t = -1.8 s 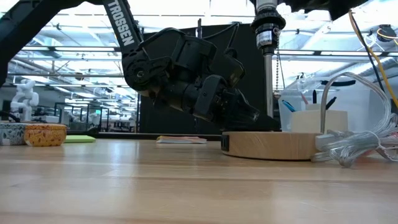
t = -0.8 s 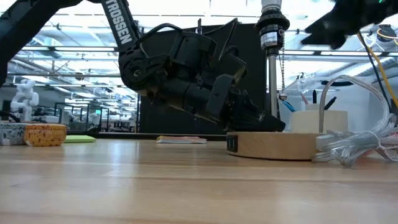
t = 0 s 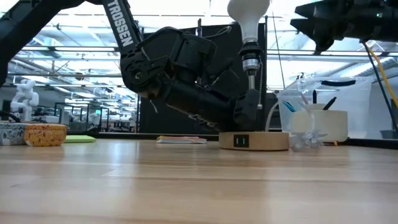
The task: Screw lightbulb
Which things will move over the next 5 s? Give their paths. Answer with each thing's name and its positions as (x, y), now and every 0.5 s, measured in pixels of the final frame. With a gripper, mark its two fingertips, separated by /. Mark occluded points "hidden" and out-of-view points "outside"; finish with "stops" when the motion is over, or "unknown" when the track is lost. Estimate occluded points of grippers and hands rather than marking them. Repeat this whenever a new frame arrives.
white light bulb: (248, 14) (245, 18) (244, 19) (244, 19) (244, 18) (243, 18) (244, 17) (253, 13) (269, 8) (274, 5) (272, 5)
lamp with wooden base and cord: (252, 103) (249, 104) (249, 104) (249, 104) (249, 104) (249, 104) (250, 103) (255, 103) (265, 101) (269, 100) (269, 100)
robot's left gripper: (251, 140)/(253, 140) (246, 139)/(249, 139) (246, 139)/(249, 139) (247, 139)/(249, 139) (247, 140)/(249, 140) (247, 140)/(249, 140) (254, 143)/(256, 143) (258, 143)/(260, 143) (268, 141)/(269, 141) (272, 132)/(274, 132) (273, 120)/(277, 119)
robot's right gripper: (294, 11)/(290, 23) (286, 17)/(284, 29) (260, 25)/(263, 37) (237, 21)/(244, 33) (229, 34)/(235, 43) (231, 32)/(234, 37) (228, 35)/(229, 40) (239, 32)/(236, 36) (266, 19)/(255, 23) (271, 15)/(258, 21) (268, 18)/(255, 24)

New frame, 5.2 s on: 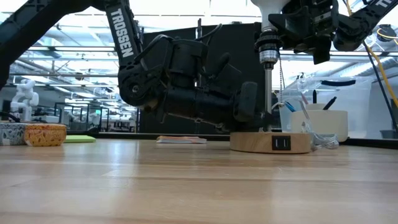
white light bulb: (271, 5) (271, 5) (270, 6) (267, 8) (262, 11) (252, 16) (241, 20) (230, 24) (231, 23) (233, 23) (236, 20)
lamp with wooden base and cord: (269, 100) (269, 100) (270, 100) (269, 101) (261, 101) (252, 102) (243, 104) (234, 105) (235, 105) (235, 105) (242, 104)
robot's left gripper: (272, 117)/(278, 116) (273, 79)/(280, 73) (277, 75)/(279, 73) (276, 79)/(278, 78) (264, 85)/(266, 84) (245, 89)/(248, 88) (235, 91)/(238, 91) (235, 92)/(237, 91) (235, 92)/(238, 91) (236, 93)/(239, 92) (245, 92)/(247, 92)
robot's right gripper: (267, 19)/(255, 25) (266, 19)/(255, 26) (265, 20)/(254, 26) (268, 17)/(253, 27) (263, 20)/(250, 31) (256, 26)/(249, 35) (242, 34)/(243, 42) (231, 35)/(233, 44) (219, 32)/(222, 41) (220, 26)/(222, 35) (221, 26)/(223, 33)

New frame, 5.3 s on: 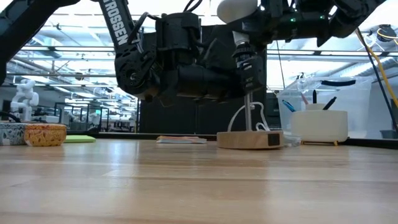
white light bulb: (238, 17) (256, 11) (273, 6) (282, 2) (278, 2) (275, 2) (275, 2) (274, 4) (269, 7) (265, 9) (250, 18)
lamp with wooden base and cord: (249, 103) (259, 99) (269, 96) (277, 94) (281, 96) (284, 97) (283, 97) (280, 98) (276, 100) (271, 101) (256, 103)
robot's left gripper: (253, 92)/(256, 91) (277, 89)/(279, 87) (288, 82)/(289, 81) (286, 80)/(285, 78) (287, 86)/(286, 85) (286, 96)/(287, 95) (289, 97)/(290, 96) (289, 97)/(289, 96) (288, 98)/(288, 97) (276, 101)/(278, 101) (250, 104)/(253, 103)
robot's right gripper: (225, 24)/(225, 31) (248, 17)/(240, 24) outside/(261, 6) outside outside outside/(246, 4) outside/(252, 0) outside/(251, 5) outside/(266, 8) (293, 6)/(275, 21) (266, 16)/(262, 27)

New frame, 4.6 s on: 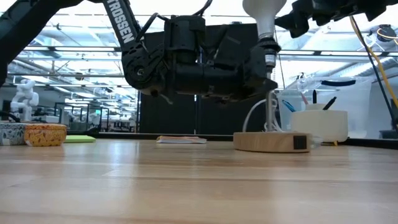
white light bulb: (264, 10) (246, 20) (235, 27) (235, 25) (237, 21) (239, 16) (242, 13) (245, 13) (249, 11) (253, 8) (249, 16)
lamp with wooden base and cord: (271, 101) (252, 104) (241, 105) (242, 105) (243, 105) stops
robot's left gripper: (271, 102)/(274, 101) (246, 104)/(249, 103) (240, 104)/(242, 104) (241, 105)/(243, 105) (249, 106)/(251, 105) (250, 105)/(253, 105) (238, 112)/(251, 113) (242, 79)/(248, 79) (211, 20)/(211, 20) (156, 32)/(156, 32) (136, 30)/(136, 30)
robot's right gripper: (291, 6)/(275, 22) (261, 17)/(257, 28) (231, 31)/(235, 41) (228, 26)/(233, 35) (229, 28)/(231, 34) (231, 23)/(233, 29) (240, 12)/(242, 18) (244, 15)/(245, 21) (245, 13)/(244, 19) outside/(245, 7) (250, 5)/(239, 15)

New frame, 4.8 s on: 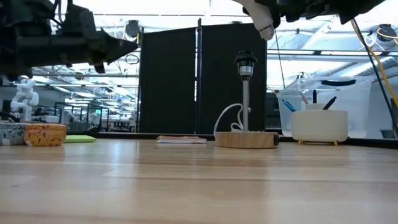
white light bulb: (256, 9) (239, 27) (222, 45) (214, 65) (209, 86) (207, 108) (207, 118) (207, 127) (209, 127) (215, 125) (224, 124)
robot's left gripper: (139, 39)/(139, 39) (133, 32)/(133, 32) (131, 37)/(131, 37) (118, 43)/(118, 43) (113, 58)/(113, 58) (112, 62)/(112, 62) stops
robot's right gripper: outside/(244, 8) (240, 15)/(230, 24) (223, 44)/(214, 53) (213, 75)/(205, 82) (207, 107)/(201, 110) (207, 116)/(203, 119) (216, 136)/(212, 137) (214, 116)/(209, 122) (236, 9)/(225, 20) outside (318, 28)/(318, 28)

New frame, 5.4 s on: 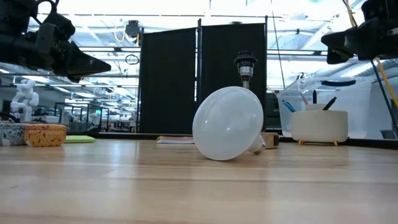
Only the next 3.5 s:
white light bulb: (229, 124) (222, 125) (215, 125) (210, 126) (207, 127) (207, 127) (208, 127) (211, 126)
robot's right gripper: (322, 39)/(322, 39) (315, 48)/(315, 48) stops

